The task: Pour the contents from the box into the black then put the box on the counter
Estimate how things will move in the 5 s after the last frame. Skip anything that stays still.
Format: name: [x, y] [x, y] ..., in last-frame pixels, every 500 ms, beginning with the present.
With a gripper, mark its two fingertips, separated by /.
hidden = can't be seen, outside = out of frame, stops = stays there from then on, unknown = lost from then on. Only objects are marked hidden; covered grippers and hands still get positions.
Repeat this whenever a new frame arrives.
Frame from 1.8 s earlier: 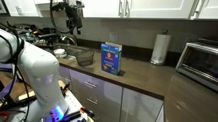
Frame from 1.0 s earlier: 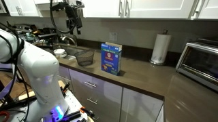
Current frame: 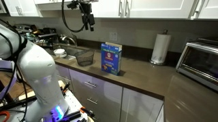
gripper: [92, 31]/[88, 30] [105, 32]/[103, 31] [112, 36]/[114, 34] [116, 42]/[121, 40] [119, 48]/[126, 46] [122, 53]/[129, 50] [120, 56]/[127, 54] [118, 61]/[125, 60] [113, 62]/[120, 61] [112, 62]/[120, 61] [110, 66]/[116, 65]

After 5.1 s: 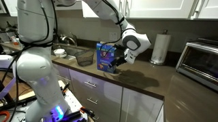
gripper: [110, 67]/[116, 66] [113, 67]/[119, 66] [111, 67]/[117, 65] [111, 68]/[117, 66] [112, 67]/[117, 65] [109, 68]/[114, 66] [108, 69]/[113, 67] [108, 69]/[113, 66] [108, 68]/[113, 66] [108, 67]/[112, 65] [108, 66]/[112, 64]

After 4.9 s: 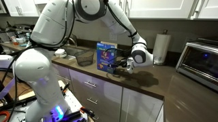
blue cardboard snack box: [107, 57] [107, 57] [106, 57] [105, 57] [104, 57] [103, 57] [101, 58] [100, 57] [99, 56] [99, 55] [97, 55]
gripper: [108, 66]/[112, 64] [108, 65]/[112, 63] [108, 66]/[111, 64] [107, 65]/[110, 64] [107, 65]/[109, 64] [105, 66]/[108, 64] [104, 65]/[106, 64] [103, 64]/[106, 63] [103, 63]/[106, 62] [103, 62]/[105, 61] [102, 62]/[104, 60]

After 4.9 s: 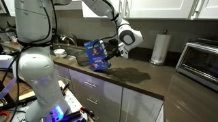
blue cardboard snack box: [97, 55] [97, 54] [97, 54] [96, 52] [96, 49] [94, 47] [94, 47] [96, 48] [96, 48] stops
gripper: [102, 62]/[104, 60] [102, 60]/[104, 59] [101, 60]/[103, 58] [102, 58]/[104, 56] [101, 54]/[104, 53] [99, 52]/[102, 50] [99, 49]/[102, 48] [101, 49]/[104, 48] [100, 47]/[102, 46] [101, 45]/[104, 44] [103, 45]/[105, 44]

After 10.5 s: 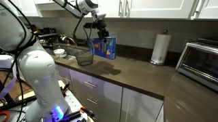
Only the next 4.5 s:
blue cardboard snack box: [102, 48] [102, 48] [102, 48] [102, 48] [100, 48] [95, 47] [92, 46] [90, 45] stops
gripper: [106, 44]/[108, 43] [106, 44]/[108, 44] [106, 44]/[108, 44] [106, 44]/[108, 44] [104, 45]/[105, 44] [99, 44]/[100, 44] [96, 42]/[97, 42] [93, 41]/[94, 41] stops

